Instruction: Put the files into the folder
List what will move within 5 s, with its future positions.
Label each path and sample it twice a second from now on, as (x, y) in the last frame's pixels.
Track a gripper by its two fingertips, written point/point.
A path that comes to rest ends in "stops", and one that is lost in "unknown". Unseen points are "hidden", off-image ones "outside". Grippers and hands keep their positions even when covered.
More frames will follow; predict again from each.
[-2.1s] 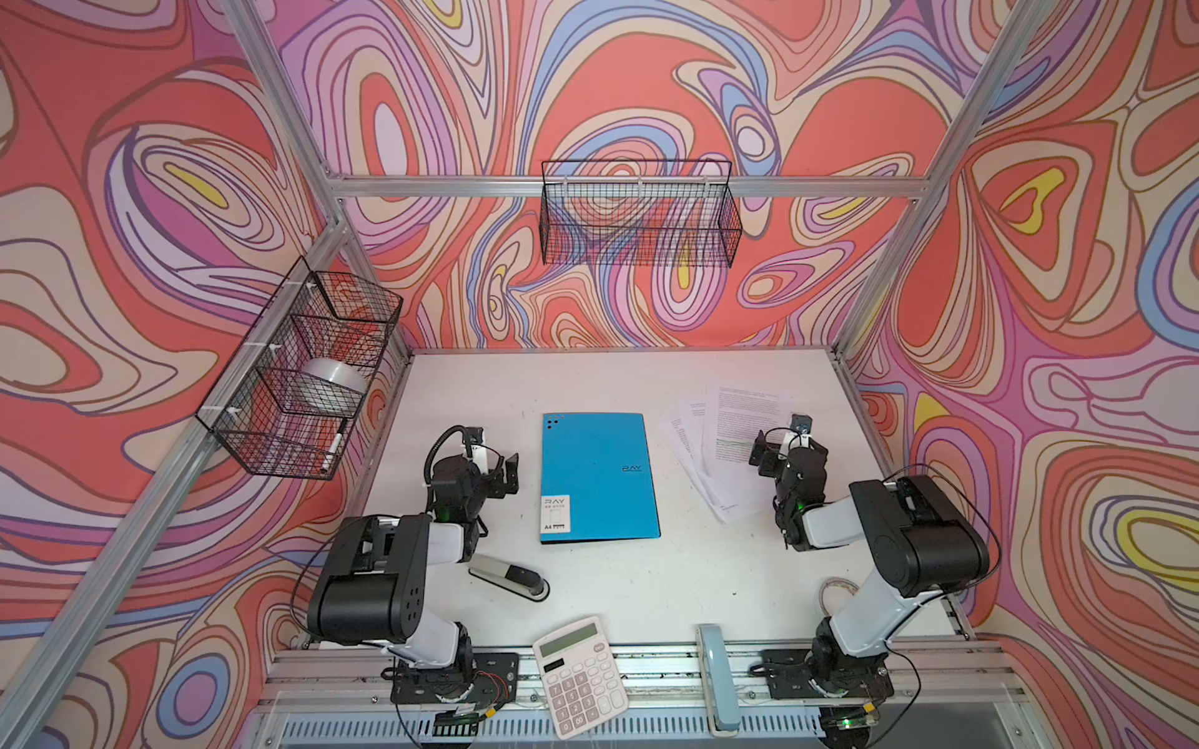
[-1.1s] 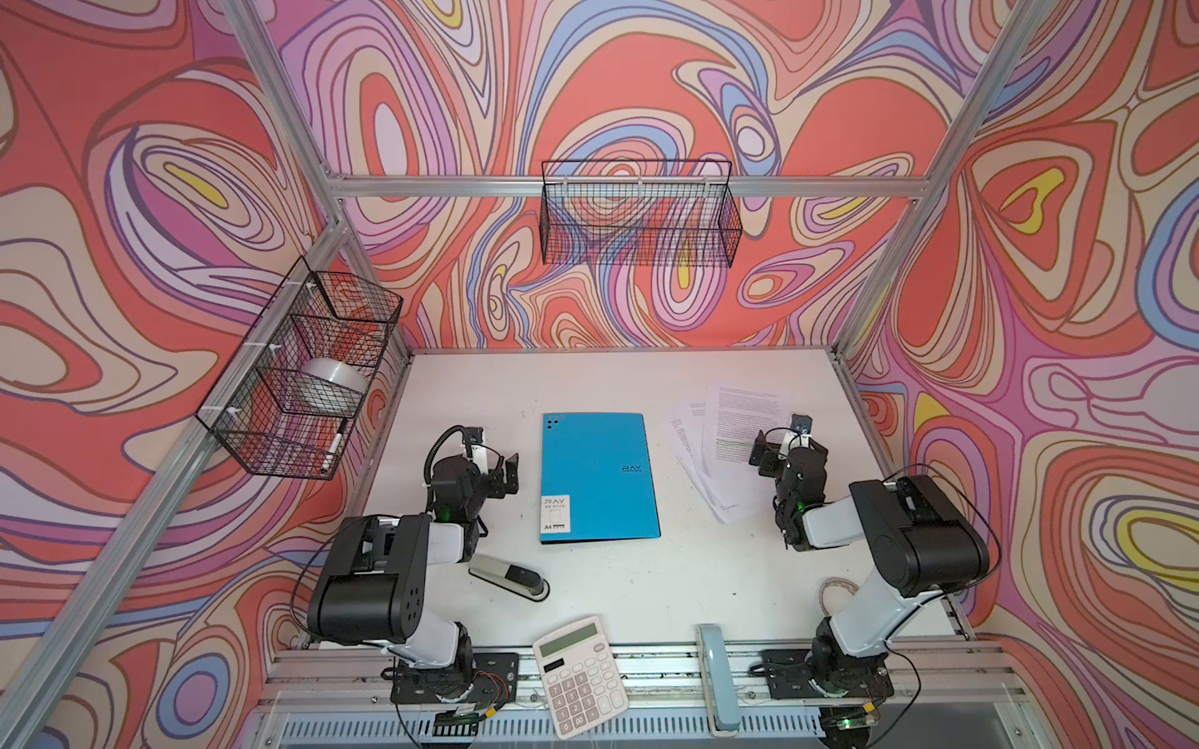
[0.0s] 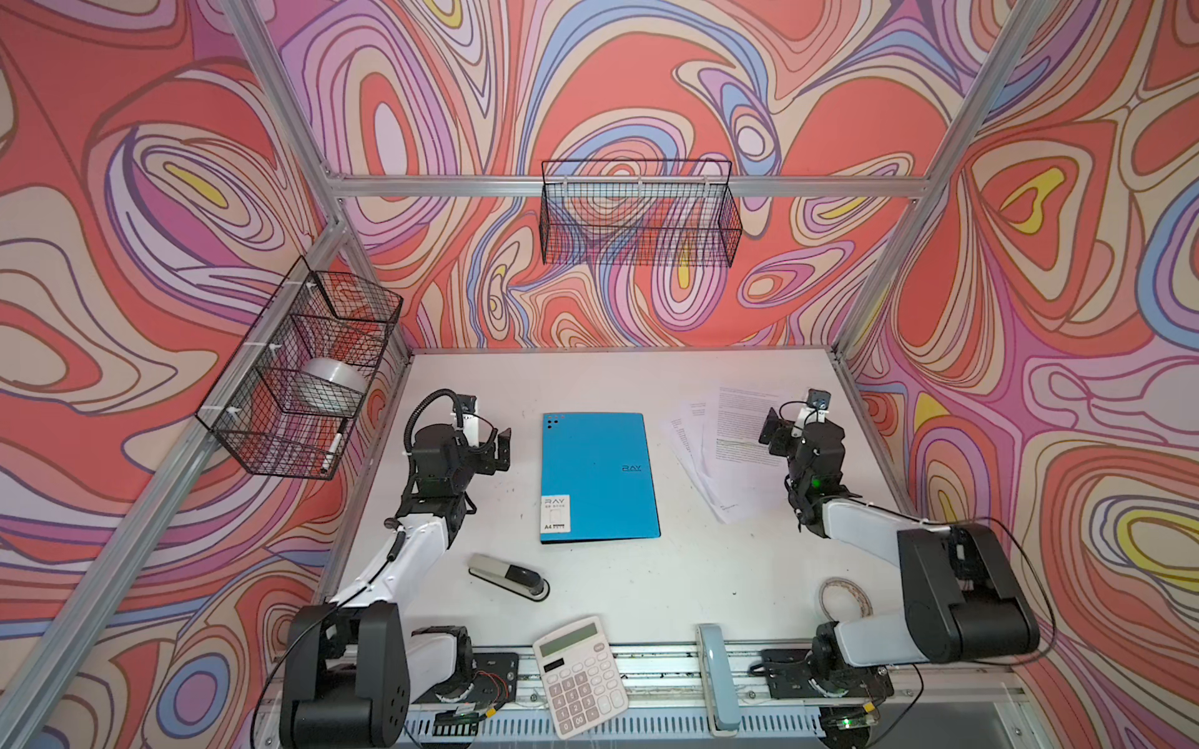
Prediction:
blue folder with black interior: (598, 477) (598, 477) (598, 477) (598, 477) (598, 477) (600, 470) (601, 460) stops
robot's left gripper: (460, 426)/(507, 432) (478, 438)/(517, 468) (545, 502)/(552, 556) (565, 504)/(565, 555) (570, 495)/(572, 543) (570, 484)/(575, 530) (566, 470)/(576, 512) (562, 467)/(576, 508) (561, 467)/(576, 507) (560, 468)/(575, 508) (555, 478)/(572, 521)
robot's right gripper: (771, 410)/(817, 418) (779, 402)/(820, 423) (710, 467)/(747, 484) (713, 483)/(749, 501) (713, 488)/(748, 506) (710, 487)/(745, 505) (689, 485)/(719, 502) (668, 483)/(694, 502) (649, 476)/(673, 494) (632, 473)/(653, 490) (628, 463)/(646, 482)

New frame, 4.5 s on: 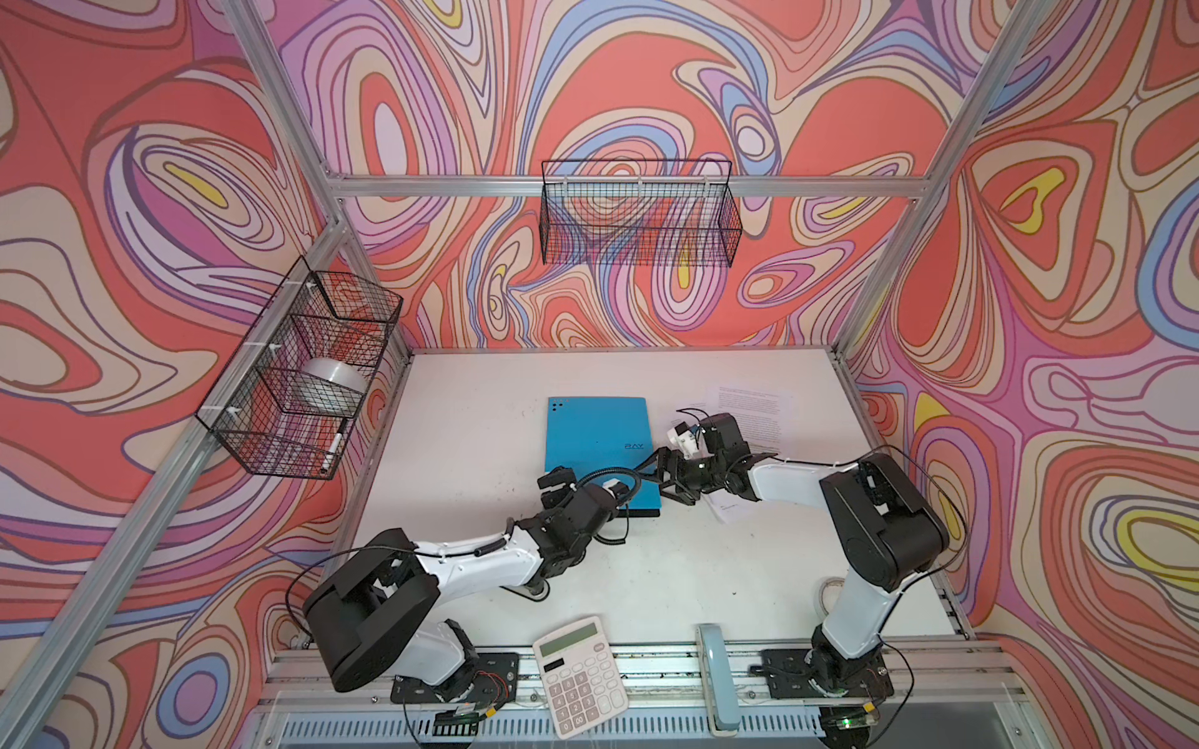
blue folder with black interior: (601, 455) (599, 453) (599, 453) (594, 450) (585, 446) (579, 446) (577, 446) (574, 446) (569, 447) stops
robot's left gripper: (560, 468)/(576, 508) (556, 477)/(572, 520) (520, 460)/(554, 498) (524, 387)/(569, 400) (547, 382)/(590, 385) (543, 385)/(585, 387) (528, 386)/(566, 389) (524, 389)/(547, 393) (502, 393)/(519, 394) (507, 404)/(512, 404) (508, 402)/(509, 402)
robot's right gripper: (633, 473)/(654, 490) (628, 464)/(646, 482) (627, 457)/(643, 476) (601, 446)/(619, 461) (565, 431)/(585, 443) (539, 429)/(560, 440) (535, 428)/(554, 440) (539, 430)/(561, 440) (578, 429)/(604, 432) (587, 445)/(617, 449) (603, 455)/(637, 461)

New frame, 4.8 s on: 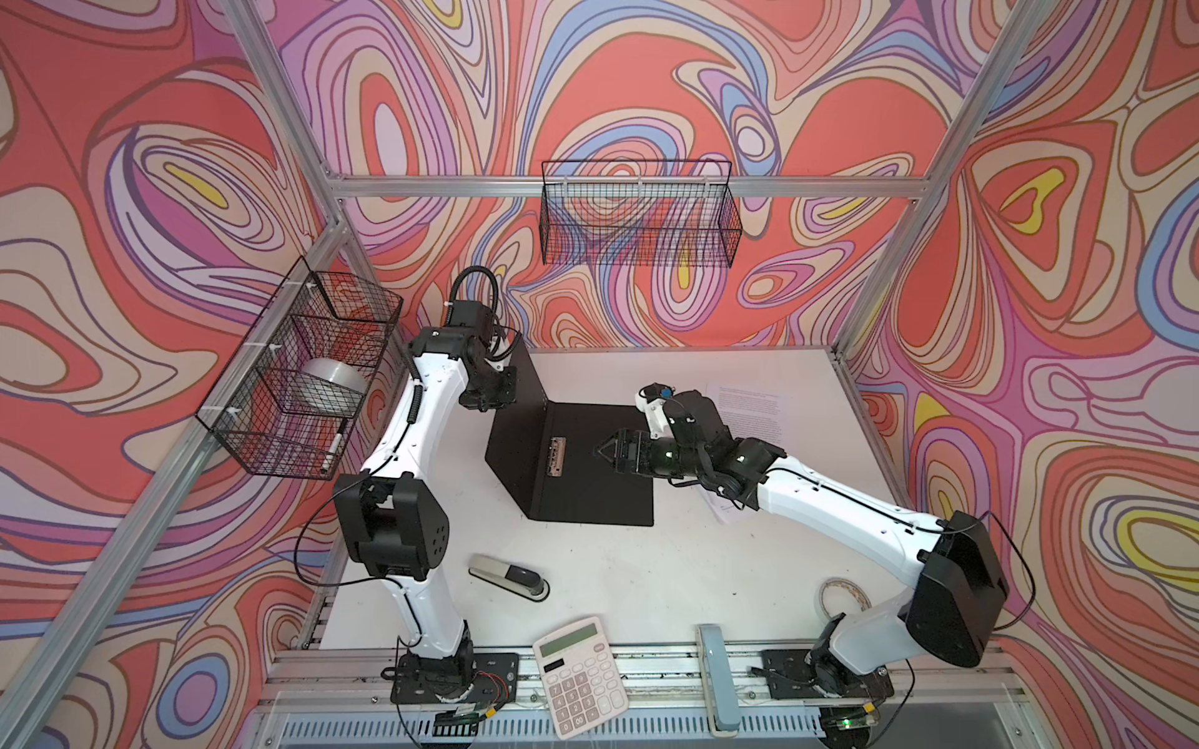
robot's left gripper: (509, 402)/(510, 402) (512, 399)/(513, 399) (510, 399)/(511, 399) (489, 403)/(503, 399) (480, 404)/(502, 400) (471, 409)/(495, 404) (479, 408)/(489, 406) stops
robot's right gripper: (594, 450)/(626, 456) (614, 463)/(649, 470) (618, 464)/(653, 470) (606, 466)/(641, 469) (588, 476)/(621, 478) (577, 468)/(606, 471) (563, 464)/(578, 466) (564, 464)/(570, 465) stops

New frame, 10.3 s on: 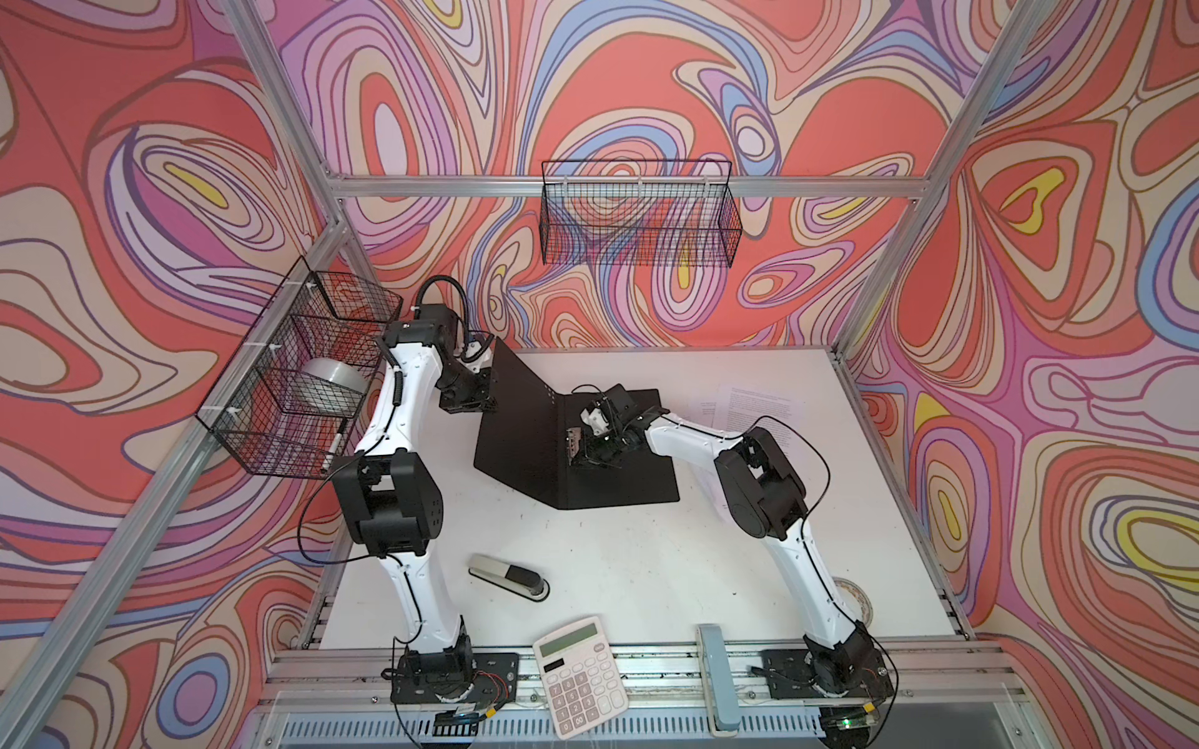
robot's left gripper: (494, 409)/(495, 409) (494, 409)/(495, 409) (494, 409)/(495, 409) (493, 409)/(494, 409) (493, 409)/(494, 408) (493, 408)/(494, 408) (493, 408)/(494, 408) (494, 408)/(495, 408) (491, 409)/(492, 409) (475, 418)/(493, 417) (445, 405)/(490, 408)
robot's right gripper: (574, 464)/(575, 464) (573, 456)/(573, 456) (569, 447)/(571, 448) (568, 441)/(574, 443) (567, 436)/(573, 438) (571, 449)/(573, 449) (551, 442)/(554, 443) (560, 412)/(564, 414) (566, 399)/(571, 403) (594, 408)/(603, 412) (615, 431)/(635, 436)

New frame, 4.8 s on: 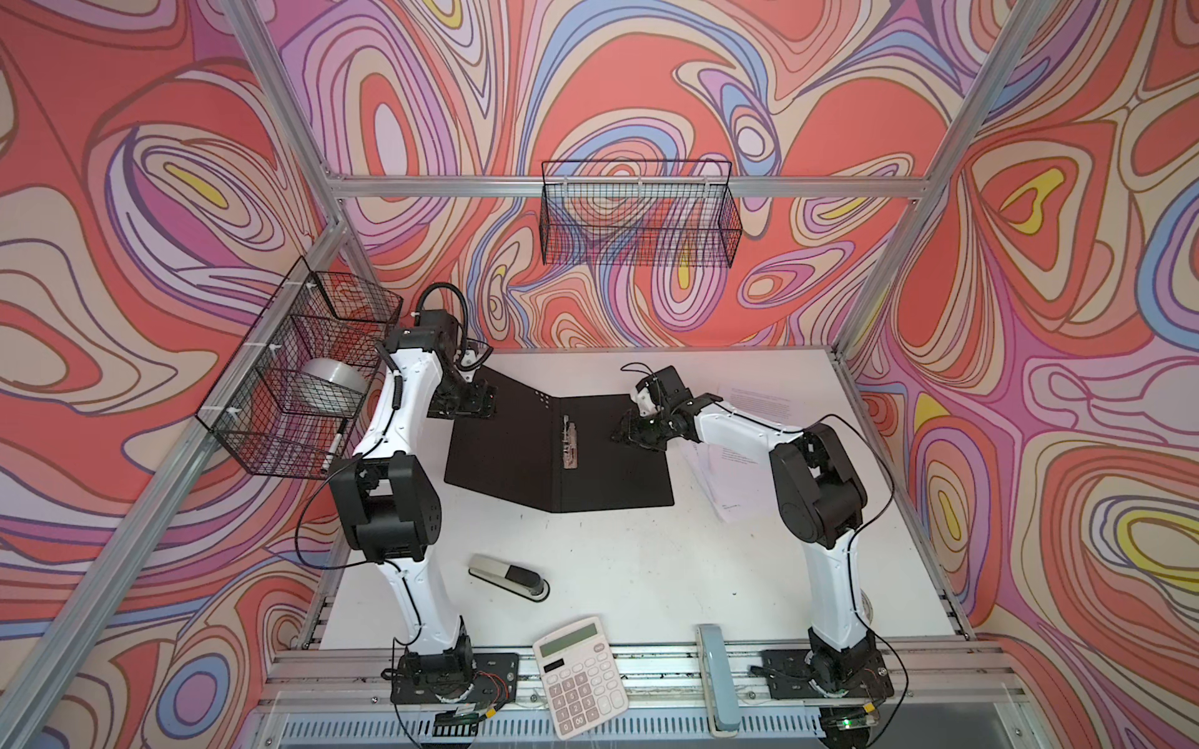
printed sheet with green highlight: (757, 436) (757, 436) (757, 436) (757, 436) (756, 435) (752, 431) (757, 433) (755, 429) (744, 437) (719, 440) (708, 452)
robot's left gripper: (455, 416)/(494, 417) (458, 391)/(504, 399) (567, 415)/(603, 434) (583, 446)/(616, 459) (583, 452)/(615, 465) (582, 451)/(614, 464) (585, 440)/(617, 454) (576, 416)/(610, 418) (566, 414)/(599, 409) (555, 419)/(588, 410) (557, 420)/(589, 412)
robot's right gripper: (610, 437)/(625, 442) (643, 412)/(665, 418) (777, 446)/(807, 462) (787, 470)/(816, 486) (781, 471)/(803, 483) (793, 476)/(794, 477) (797, 458)/(797, 459) (789, 429)/(789, 429) (754, 406)/(755, 406) (722, 391)/(735, 395) (722, 440)/(748, 448)

